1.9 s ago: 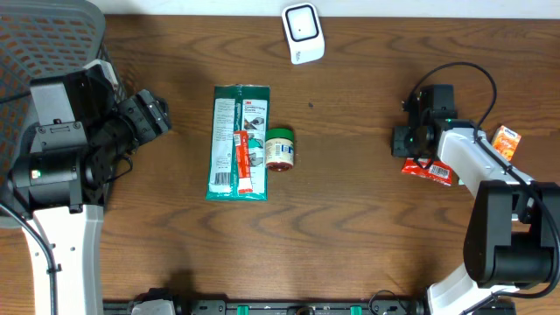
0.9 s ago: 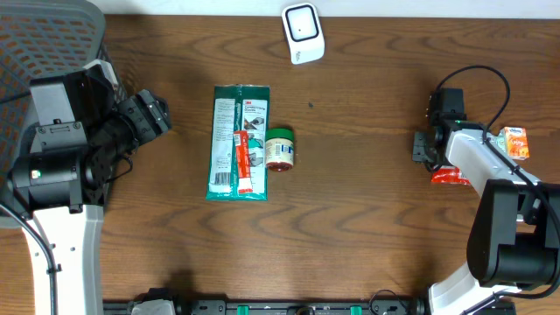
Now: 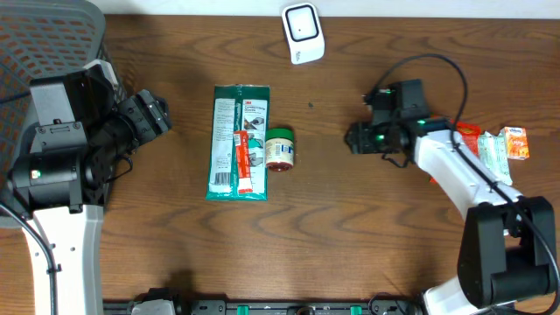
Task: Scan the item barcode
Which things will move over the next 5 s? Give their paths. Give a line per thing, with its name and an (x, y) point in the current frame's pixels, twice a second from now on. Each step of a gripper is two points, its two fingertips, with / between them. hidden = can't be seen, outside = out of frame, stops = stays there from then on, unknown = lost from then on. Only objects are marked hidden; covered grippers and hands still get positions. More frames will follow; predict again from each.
small jar with green lid: (280, 150) (280, 150) (280, 150) (280, 150) (280, 150) (280, 150) (280, 150) (292, 151) (311, 148) (327, 147) (334, 146)
robot's right gripper: (343, 138)/(365, 137) (289, 147)/(325, 138) (294, 135)/(331, 132) (287, 139)/(326, 139) (264, 143)/(296, 143) (263, 140)/(297, 141) (265, 143)/(297, 143) (276, 147)/(299, 147) (309, 141)/(332, 139) (323, 138)/(347, 134) (319, 145)/(351, 139)

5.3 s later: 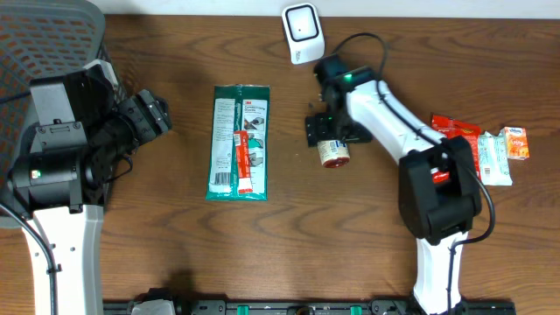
small jar with green lid: (332, 147) (332, 147) (333, 147) (335, 147) (336, 147) hidden (338, 119) (357, 126) (357, 129) hidden hidden
robot's right gripper: (314, 143)/(353, 141) (317, 142)/(349, 141) (316, 139)/(347, 139) (320, 142)/(347, 142) (324, 137)/(346, 137) (323, 111)/(348, 112) (321, 120)/(347, 123) (348, 120)/(371, 128) (349, 126)/(371, 134) (341, 129)/(370, 137) (339, 125)/(370, 128)

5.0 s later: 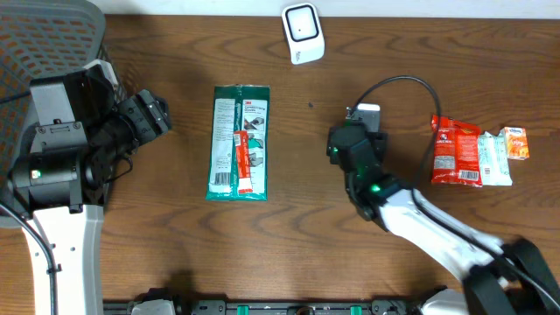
small jar with green lid: hidden (352, 139) (352, 140) (352, 140) (352, 141) (353, 148) (354, 156) (354, 157) stops
robot's right gripper: (339, 125)/(370, 128) (362, 119)/(397, 124) (345, 130)/(381, 137) (338, 134)/(369, 143) (341, 136)/(365, 141) (344, 155)/(370, 152) (336, 162)/(374, 158) (333, 147)/(373, 145) (334, 155)/(369, 153) (335, 152)/(367, 150) (331, 157)/(362, 154)

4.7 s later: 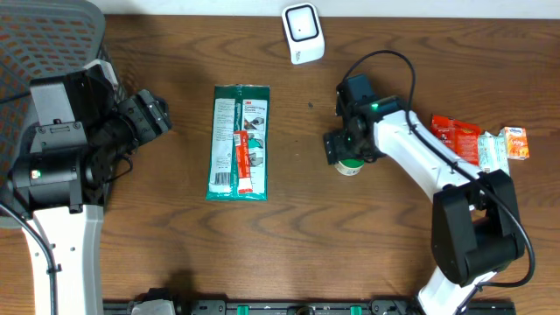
robot's right gripper: (330, 155)/(363, 151) (333, 159)/(363, 156) stops

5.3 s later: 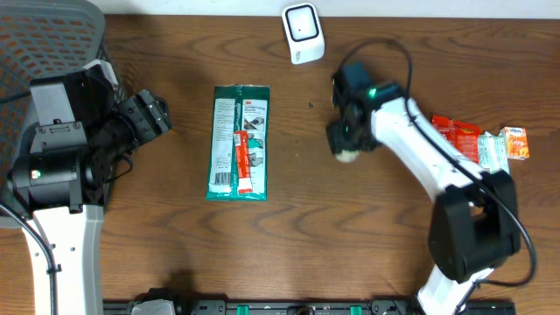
small jar with green lid: (350, 144) (349, 45) hidden hidden hidden hidden (348, 47) (369, 105) (397, 141) (422, 151) (430, 152)
robot's right gripper: (335, 147)/(359, 142) (338, 47)/(369, 44) (301, 8)/(328, 5) outside outside outside (328, 30)/(357, 27) (358, 111)/(384, 108) (386, 149)/(410, 148) (414, 152)/(440, 154) (410, 161)/(451, 163)

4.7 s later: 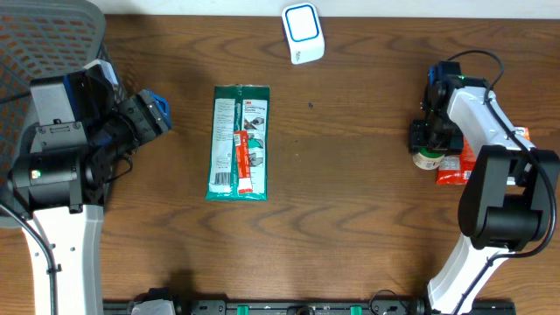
robot's right gripper: (416, 153)/(443, 155) (412, 161)/(453, 163) (410, 133)/(455, 136) (382, 126)/(408, 125) (397, 137)/(405, 137) (407, 141)/(416, 141) (406, 142)/(419, 142) (374, 132)/(413, 134) (346, 125)/(376, 129) (295, 135)/(318, 134) (243, 156)/(264, 151)

